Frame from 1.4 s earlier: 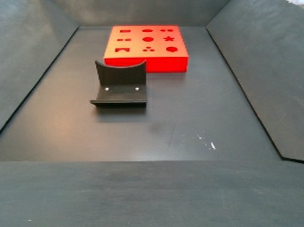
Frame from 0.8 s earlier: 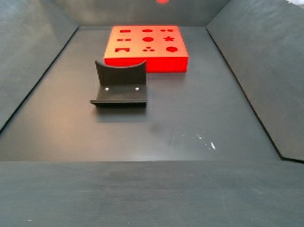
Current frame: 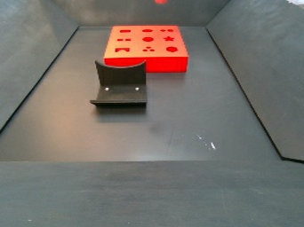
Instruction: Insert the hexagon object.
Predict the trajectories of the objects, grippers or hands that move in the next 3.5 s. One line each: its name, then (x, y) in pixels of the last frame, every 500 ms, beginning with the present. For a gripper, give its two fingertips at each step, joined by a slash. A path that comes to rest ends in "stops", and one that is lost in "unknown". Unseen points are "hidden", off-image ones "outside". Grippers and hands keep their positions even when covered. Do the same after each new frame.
red hexagonal peg: (161, 1) (161, 8) (164, 15) (168, 22) (171, 24) (175, 25) (173, 26) (172, 26)
robot gripper: outside outside outside (165, 4)/(177, 0) (167, 5)/(179, 2) (170, 8)/(183, 5) (168, 9)/(181, 7) (167, 15)/(180, 12)

